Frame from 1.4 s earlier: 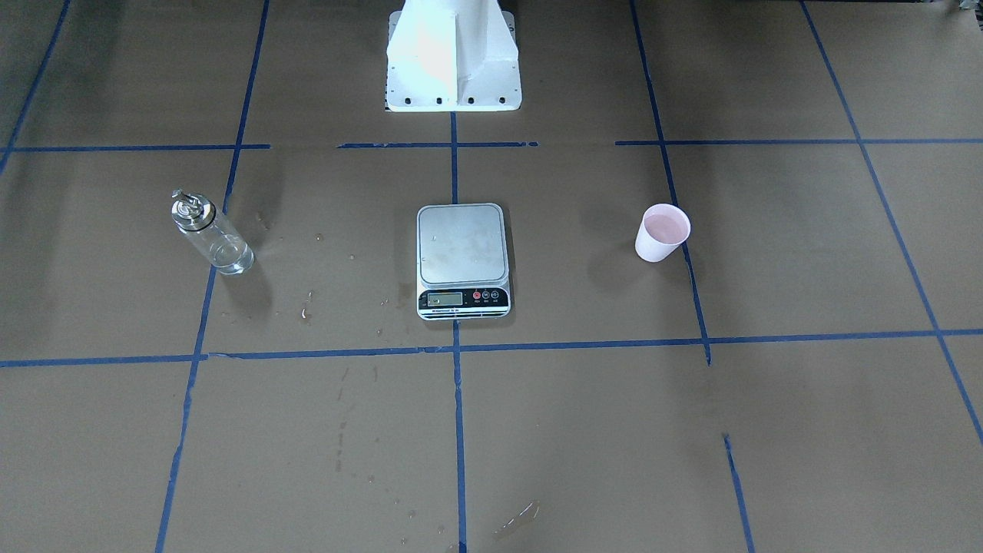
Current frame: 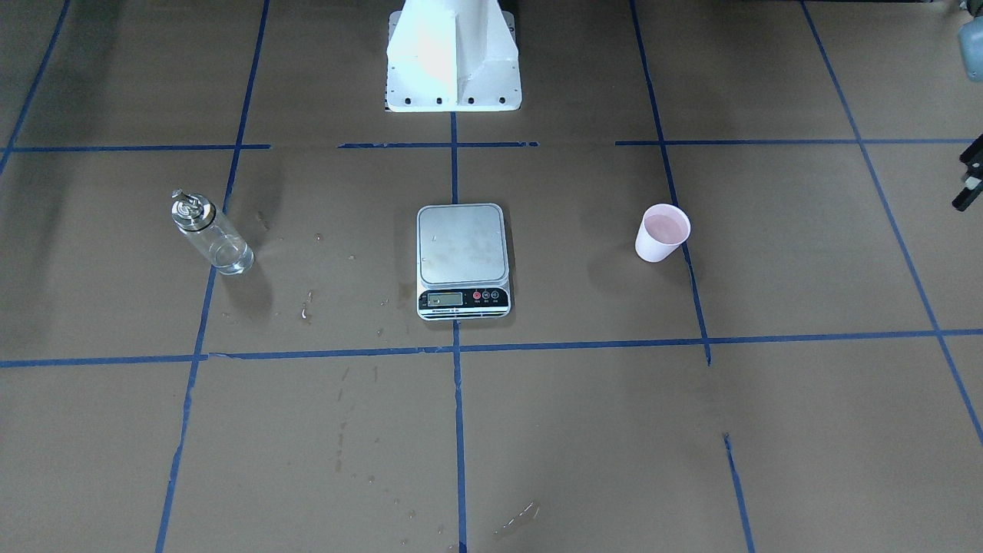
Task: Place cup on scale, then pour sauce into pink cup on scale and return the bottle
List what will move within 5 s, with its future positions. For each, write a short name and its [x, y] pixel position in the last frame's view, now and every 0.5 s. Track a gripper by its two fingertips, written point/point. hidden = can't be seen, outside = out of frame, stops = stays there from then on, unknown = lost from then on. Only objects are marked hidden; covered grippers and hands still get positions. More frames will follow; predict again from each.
pink cup: [662, 232] [662, 232] [662, 232] [662, 232] [662, 232] [662, 232] [656, 230] [628, 219] [601, 209] [523, 216] [471, 222]
robot's left gripper: outside/[963, 212] [875, 249]/[818, 233] [763, 245]/[736, 243] [726, 242]/[702, 242] [700, 231]/[677, 230] [692, 226]/[671, 225] [684, 226]/[679, 226] [671, 217]/[670, 217] [590, 201]/[588, 201] [514, 215]/[512, 215] [490, 216]/[488, 216]

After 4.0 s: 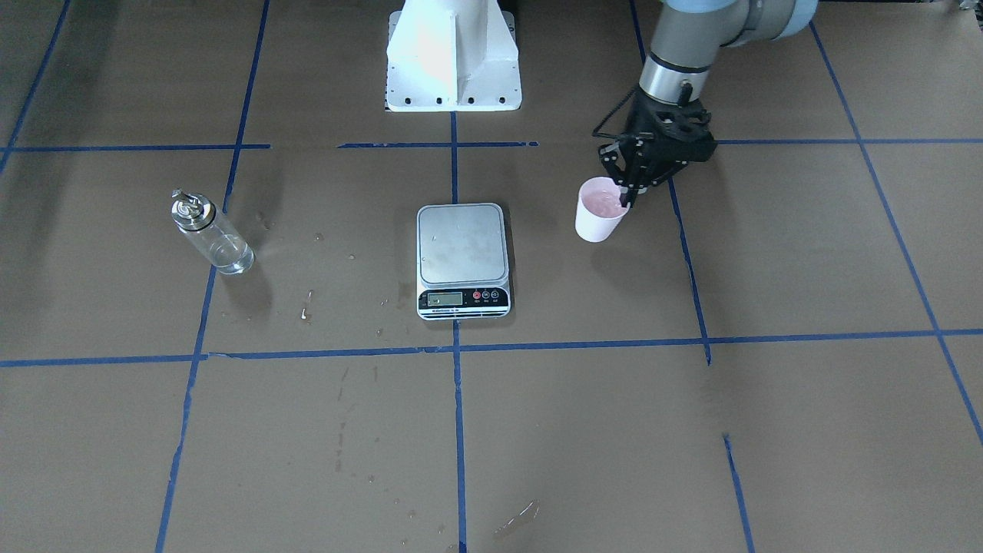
pink cup: [601, 209] [523, 216] [471, 222] [466, 225] [460, 228] stops
robot's left gripper: [590, 201]/[588, 201] [514, 215]/[512, 215] [490, 216]/[488, 216] [487, 218]/[486, 218] [486, 228]/[483, 228] [504, 225]/[465, 223] [556, 201]/[498, 190] [726, 222]/[661, 209] [953, 234]/[875, 219] outside outside
robot's right gripper: outside outside outside outside outside outside outside outside [76, 197]/[13, 220] [228, 134]/[158, 145] [267, 129]/[203, 141]

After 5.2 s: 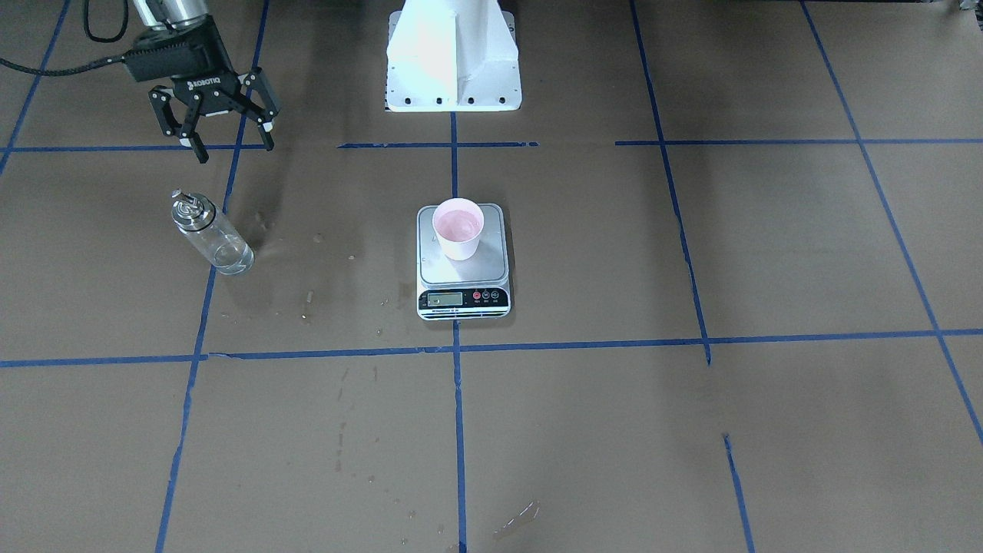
clear glass bottle with metal spout: [214, 233] [214, 233] [214, 233] [214, 233] [214, 233] [214, 234] [214, 236] [228, 234] [241, 240] [251, 252] [283, 246]
robot's right gripper: [269, 151]/[208, 163] [263, 209]/[208, 220] [260, 221]/[203, 230] [251, 227]/[193, 235] [244, 234]/[184, 240] [241, 236]/[182, 242] [235, 243]/[192, 247] [242, 243]/[198, 247] [257, 246]/[207, 252] [270, 259]/[221, 263] [323, 258]/[290, 249]

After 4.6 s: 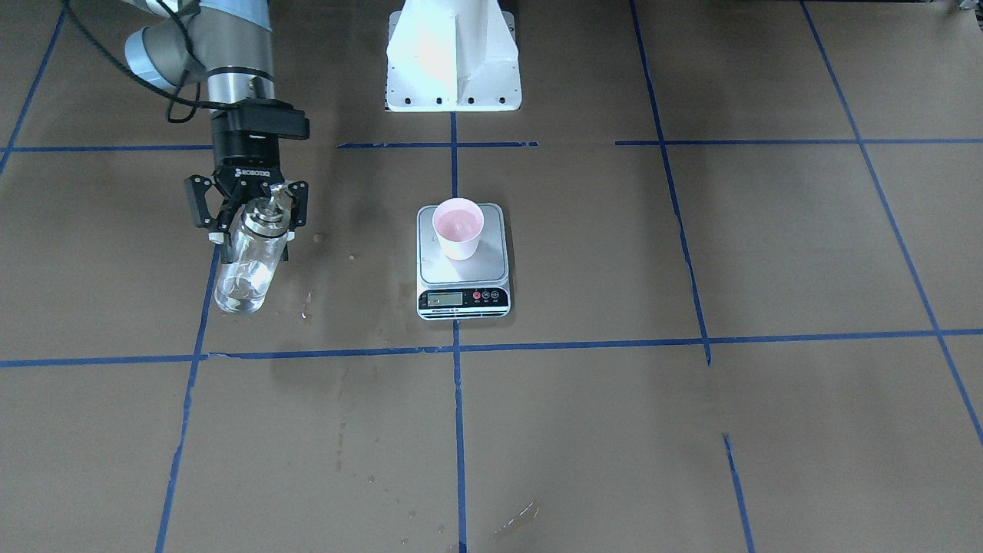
clear glass bottle with metal spout: [252, 253] [287, 245] [322, 236] [343, 238] [348, 245] [350, 244] [352, 242] [353, 237] stops
robot's right gripper: [277, 262]/[228, 264] [325, 255]/[294, 245] [340, 237]/[331, 219] [353, 248]/[353, 228] [361, 264]/[366, 244] [362, 262]/[371, 240] [359, 258]/[371, 233] [360, 251]/[375, 225] stops

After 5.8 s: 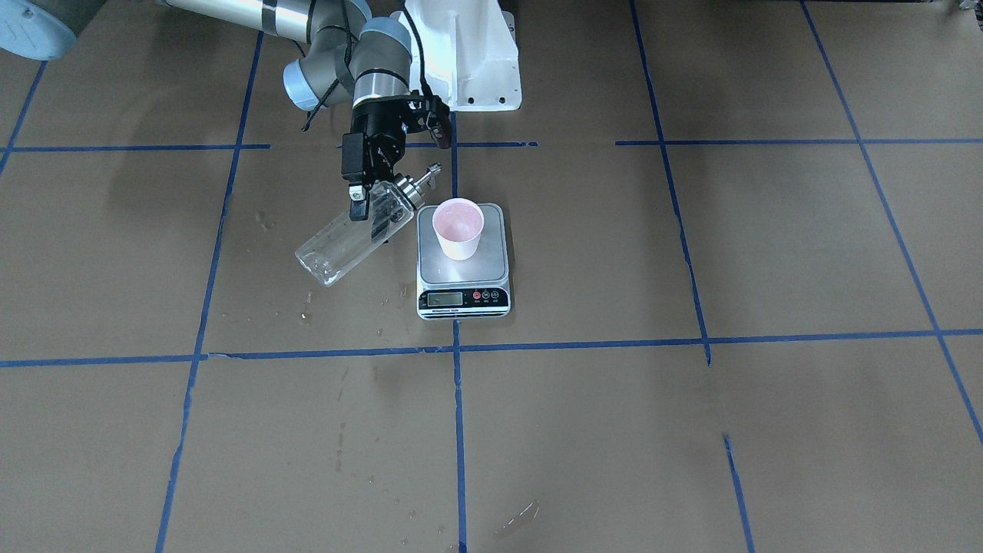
clear glass bottle with metal spout: [361, 232] [362, 228] [364, 224] [338, 228] [300, 233] [253, 236] [215, 238] stops
robot's right gripper: [380, 242]/[361, 222] [404, 236]/[366, 227] [397, 230]/[355, 231] [372, 231]/[331, 238] [332, 239]/[292, 251] [272, 239]/[230, 249] [236, 251]/[192, 258] [218, 258]/[173, 264] [234, 243]/[190, 250] stops

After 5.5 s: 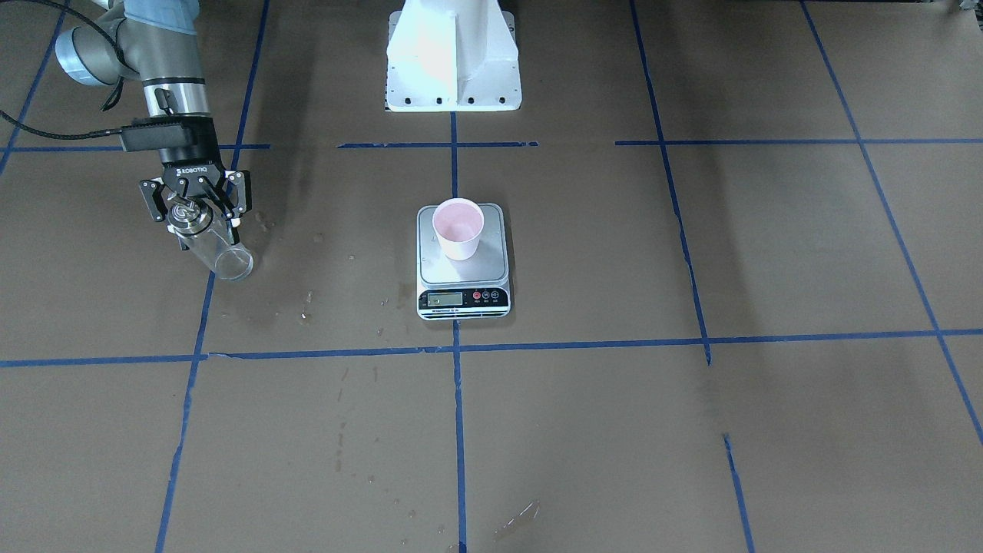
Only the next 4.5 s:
robot's right gripper: [233, 246]/[190, 251] [232, 248]/[190, 253] [232, 249]/[190, 253] [230, 250]/[187, 254] [236, 244]/[175, 250] [236, 244]/[175, 250] [236, 239]/[177, 245] [236, 220]/[178, 227] [197, 199]/[137, 207] [112, 224]/[43, 233]

